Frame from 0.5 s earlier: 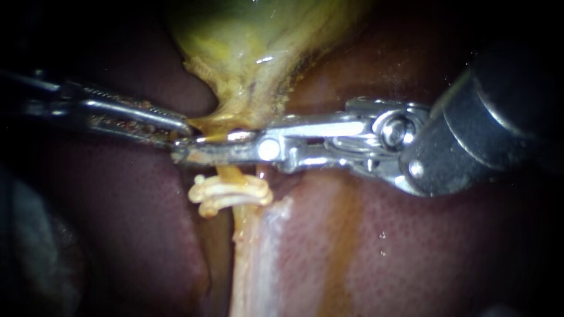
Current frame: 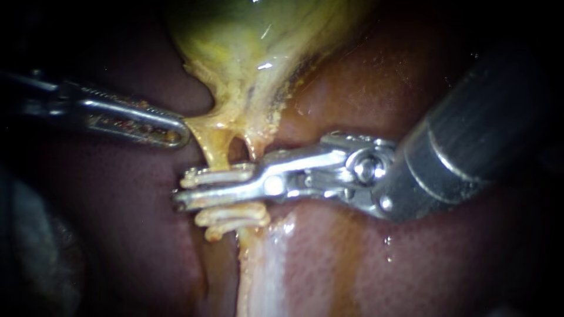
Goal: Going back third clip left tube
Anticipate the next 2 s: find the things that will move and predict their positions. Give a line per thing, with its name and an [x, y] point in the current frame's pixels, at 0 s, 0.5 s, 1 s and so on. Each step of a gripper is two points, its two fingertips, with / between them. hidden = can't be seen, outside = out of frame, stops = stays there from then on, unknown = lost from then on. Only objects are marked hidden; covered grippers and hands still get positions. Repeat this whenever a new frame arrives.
left gripper: [189, 129]/[185, 140] [189, 129]/[185, 140] [188, 129]/[185, 140] [188, 129]/[185, 140] [204, 132]/[200, 144]
right gripper: [177, 192]/[175, 203] [224, 157]/[203, 207] [279, 161]/[273, 221] [332, 160]/[334, 220] [354, 157]/[358, 217]

